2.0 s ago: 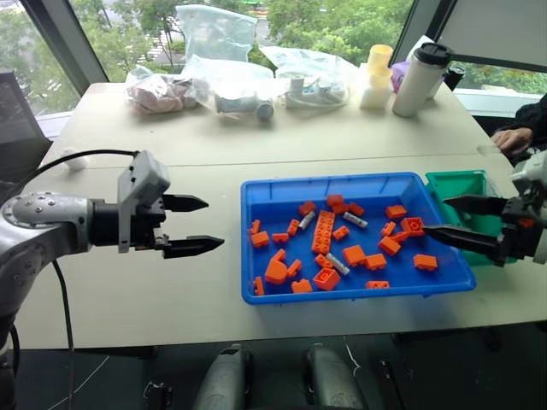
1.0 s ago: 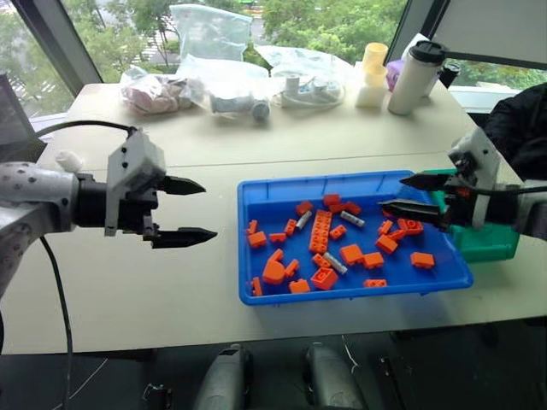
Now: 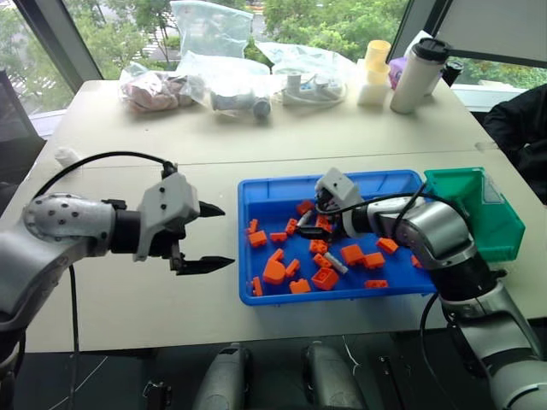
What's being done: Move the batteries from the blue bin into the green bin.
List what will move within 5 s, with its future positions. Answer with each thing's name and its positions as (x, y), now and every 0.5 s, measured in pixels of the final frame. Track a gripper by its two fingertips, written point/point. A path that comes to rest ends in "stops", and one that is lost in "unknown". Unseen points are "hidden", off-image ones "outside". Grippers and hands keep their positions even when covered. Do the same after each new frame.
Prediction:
silver battery: (306, 220) (303, 221) (303, 222) hidden (462, 196) hidden hidden hidden hidden hidden hidden
silver battery: (338, 263) (338, 263) (338, 263) (338, 263) (338, 263) (338, 263) (338, 263) (338, 263) (295, 259) (269, 256) (269, 256)
square orange brick: (319, 246) (317, 247) (316, 248) (316, 248) (316, 248) (316, 248) (316, 248) (316, 248) (290, 239) (273, 233) (273, 233)
left gripper: (226, 214)/(235, 261) (226, 210)/(235, 256) (245, 191)/(256, 234) (273, 166)/(286, 206) (274, 175)/(283, 216) (267, 189)/(272, 233) (268, 193)/(274, 237) (262, 212)/(263, 260) (262, 211)/(264, 259) (257, 209)/(258, 256) (233, 204)/(234, 248)
right gripper: (313, 208)/(293, 230) (306, 212)/(293, 229) (359, 194)/(352, 205) (450, 170)/(446, 175) (442, 188)/(437, 204) (381, 205)/(368, 241) (349, 231)/(351, 273) (334, 239)/(345, 282) (332, 250)/(339, 274) (324, 244)/(327, 261) (292, 209)/(284, 243)

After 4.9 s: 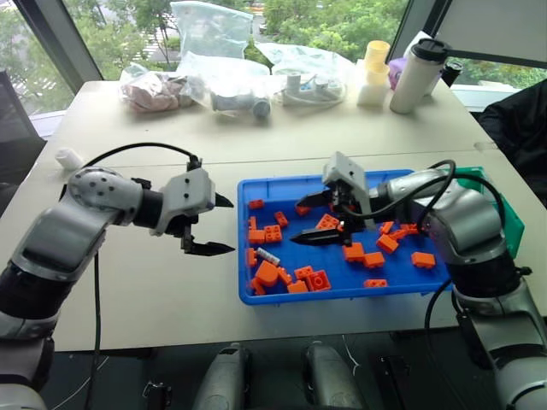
silver battery: (269, 256) (269, 256) (269, 256) (270, 255) (324, 223) (392, 183) hidden hidden hidden hidden hidden
rounded orange brick: (268, 273) (268, 273) (268, 275) (278, 282) stops
left gripper: (234, 206)/(235, 249) (229, 197)/(231, 241) (234, 198)/(237, 243) (238, 198)/(241, 243) (244, 195)/(246, 240) (250, 191)/(250, 236) (272, 174)/(275, 218) (278, 176)/(281, 220) (281, 181)/(285, 226) (268, 202)/(270, 247) (270, 202)/(272, 247)
right gripper: (295, 204)/(290, 239) (278, 228)/(262, 257) (270, 237)/(256, 260) (268, 247)/(266, 259) (323, 217)/(321, 227) (392, 179)/(386, 187) (427, 172)/(416, 184) (412, 178)/(392, 196) (389, 190)/(365, 216) (366, 210)/(343, 234) (362, 214)/(352, 225)

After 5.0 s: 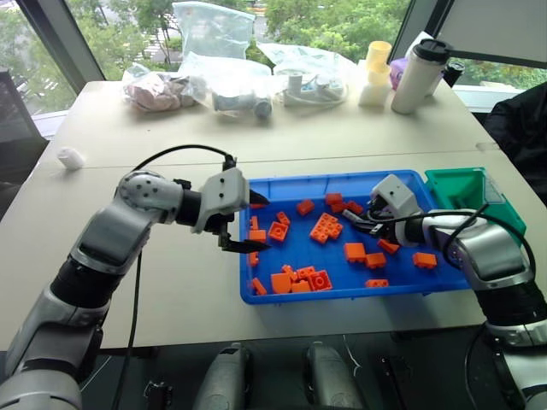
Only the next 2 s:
silver battery: (355, 220) (355, 220) (355, 220) (360, 202) (467, 193)
left gripper: (270, 202)/(272, 247) (271, 201)/(272, 245) (272, 200)/(273, 242) (273, 198)/(273, 240) (301, 172)/(307, 215)
right gripper: (362, 214)/(352, 225) (364, 213)/(350, 226) (367, 212)/(347, 228) (367, 200)/(357, 210) (464, 188)/(464, 200)

